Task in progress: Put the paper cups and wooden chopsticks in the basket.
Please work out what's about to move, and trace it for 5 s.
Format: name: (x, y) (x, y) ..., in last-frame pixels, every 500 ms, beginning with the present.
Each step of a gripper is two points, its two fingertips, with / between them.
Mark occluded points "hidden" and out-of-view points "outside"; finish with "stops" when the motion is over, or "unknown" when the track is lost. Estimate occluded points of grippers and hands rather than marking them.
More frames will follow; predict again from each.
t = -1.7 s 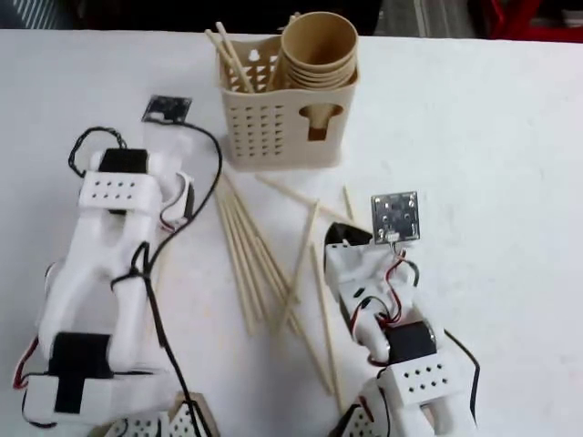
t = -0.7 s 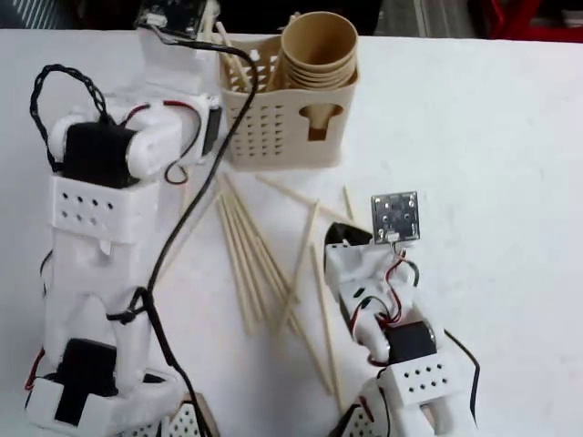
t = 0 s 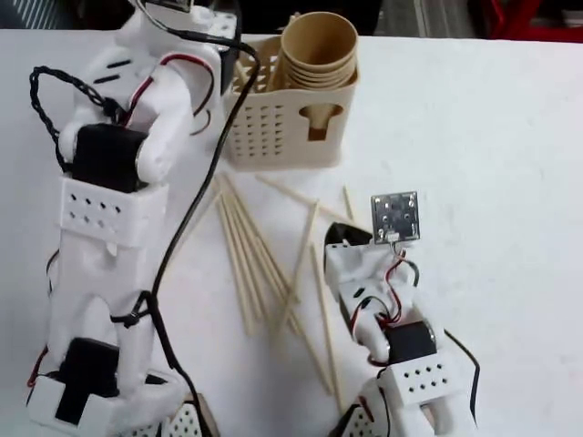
wooden chopstick: (224, 44) (243, 44) (260, 50) (268, 76) stops
left gripper: (224, 20)/(232, 22) (242, 23)/(250, 25) (254, 32)/(266, 36) (238, 63)/(263, 72) (196, 101)/(223, 108) (163, 143)/(189, 155) (157, 171)/(182, 187) (163, 208)/(186, 225) (176, 230)/(197, 248) (177, 228)/(197, 244) (179, 228)/(198, 243)

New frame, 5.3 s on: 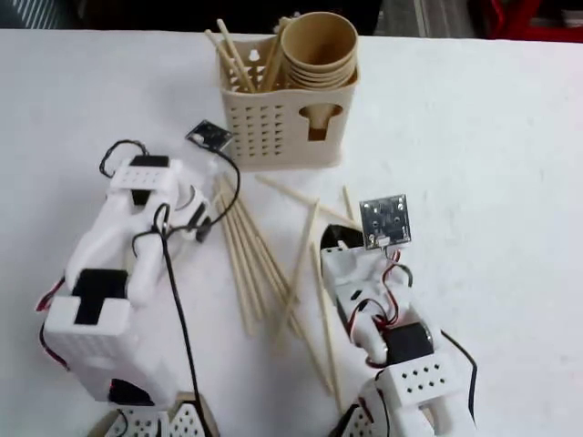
wooden chopstick: (182, 248) (180, 246) hidden hidden hidden hidden hidden hidden (265, 82) stops
left gripper: (180, 229)/(199, 242) (183, 230)/(193, 238) (173, 222)/(180, 228) (155, 209)/(162, 215) (186, 129)/(194, 133) (217, 48)/(225, 52) (257, 1)/(265, 4) (247, 13)/(269, 17) (213, 51)/(241, 56) (174, 113)/(205, 116) (135, 181)/(167, 180)

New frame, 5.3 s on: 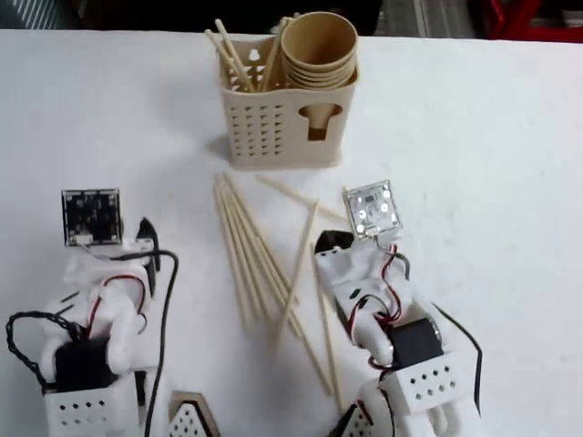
wooden chopstick: (261, 239) (261, 239) (261, 239) (261, 239) (260, 238) (258, 237) (256, 206) (253, 156) (254, 110) (255, 64) (253, 44)
wooden chopstick: (264, 264) (264, 264) (264, 264) (264, 264) (265, 263) (266, 261) (268, 235) (269, 190) (264, 129) (260, 68) (254, 41)
wooden chopstick: (296, 278) (296, 278) (296, 278) (296, 278) (301, 281) (305, 285) (314, 286) (322, 284) stops
left gripper: (111, 221)/(145, 218) (93, 224)/(125, 217) (94, 225)/(125, 218) (94, 225)/(125, 218) (94, 225)/(125, 219) (95, 226)/(126, 219) (95, 226)/(126, 219) (94, 226)/(125, 218) (92, 225)/(123, 218) stops
right gripper: (322, 231)/(330, 230) (287, 226)/(303, 218) (256, 253)/(277, 238) (244, 263)/(271, 244) (249, 257)/(268, 244) (254, 252)/(266, 243) (258, 226)/(267, 220) (259, 182)/(269, 177) (251, 115)/(264, 111) (243, 49)/(258, 45) (240, 17)/(259, 13)

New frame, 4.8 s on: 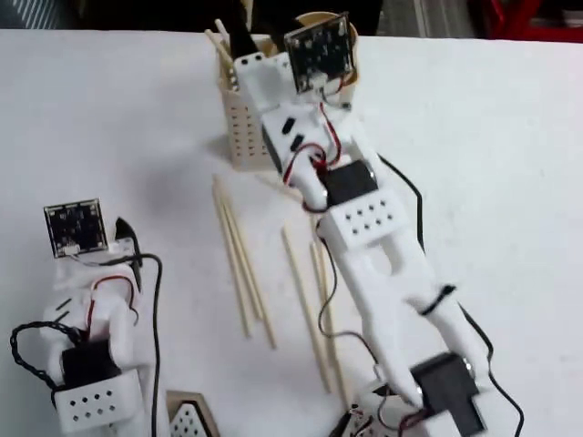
wooden chopstick: (255, 36) (251, 56) (247, 76) (244, 88) (244, 88) (244, 88) (244, 88) (244, 88) (244, 88) (244, 88) (243, 81)
wooden chopstick: (257, 32) (251, 55) (245, 79) (241, 93) (241, 93) (241, 93) (241, 93) (241, 93) (241, 93) (241, 93) (240, 86)
left gripper: (89, 225)/(119, 217) (89, 225)/(119, 217) (89, 225)/(119, 217) (89, 225)/(119, 217) (89, 225)/(119, 217) (90, 224)/(121, 216) (96, 218)/(130, 213) (122, 215)/(157, 216) (171, 229)/(200, 237) (211, 237)/(239, 241) (219, 240)/(241, 245)
right gripper: (238, 9)/(255, 5) (243, 29)/(264, 24) (249, 50)/(273, 43) (263, 94)/(288, 85) (288, 174)/(315, 165) (310, 243)/(337, 233) (318, 267)/(344, 257) (323, 277)/(348, 267) stops

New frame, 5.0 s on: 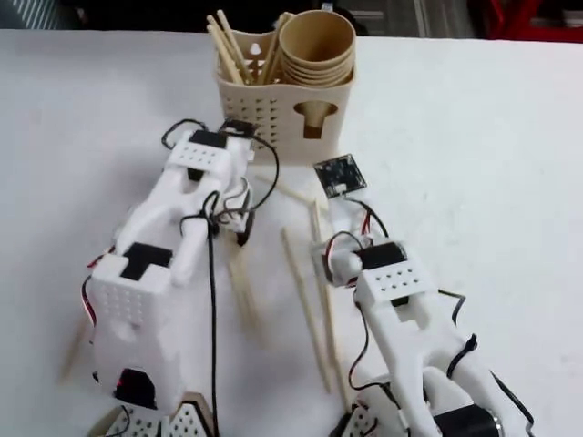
wooden chopstick: (231, 259) (202, 257) (192, 255) (185, 253) (180, 252) (175, 250) stops
wooden chopstick: (235, 249) (210, 248) (200, 248) (192, 237) (183, 209) (179, 169) (198, 89) (215, 42) (232, 33) (255, 59) (259, 75)
wooden chopstick: (242, 271) (207, 265) (196, 264) (188, 254) (179, 228) (175, 189) (195, 102) (213, 50) (230, 36) (250, 59) hidden
left gripper: (219, 240)/(241, 245) (207, 243)/(218, 248) (197, 251)/(206, 256) (188, 243)/(197, 248) (178, 211)/(187, 214) (175, 164)/(185, 167) (199, 66)/(209, 69) (219, 4)/(229, 5) (229, 1)/(240, 3) (242, 5)/(258, 7) (227, 25)/(252, 32)

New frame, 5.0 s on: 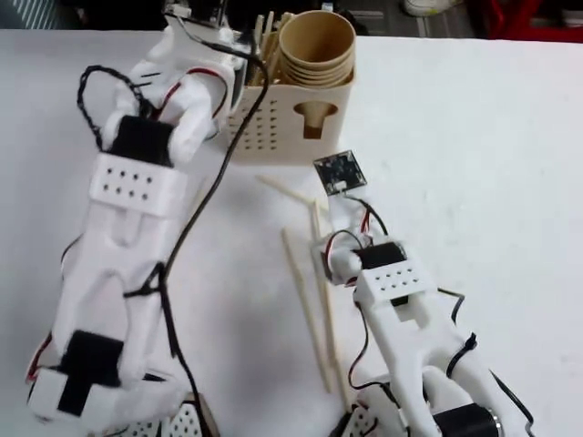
wooden chopstick: (322, 284) (322, 284) (322, 284) (322, 284) (322, 284) (324, 283) (329, 273) (337, 239) (334, 173) (313, 82) hidden
wooden chopstick: (330, 326) (330, 326) (330, 326) (330, 326) (330, 326) (331, 326) (337, 323) (352, 300) (365, 281) (370, 288) hidden
left gripper: (227, 25)/(252, 32) (189, 89)/(217, 100) (151, 168)/(180, 184) (164, 211)/(194, 222) (144, 250)/(174, 258) (142, 259)/(170, 265) stops
right gripper: (324, 277)/(350, 268) (324, 276)/(350, 267) (324, 276)/(350, 267) (312, 284)/(337, 273) (307, 281)/(332, 270) (313, 277)/(334, 268) (323, 270)/(333, 266) (328, 227)/(338, 224) (317, 142)/(329, 139) (295, 42)/(307, 40) (274, 1)/(286, 0)

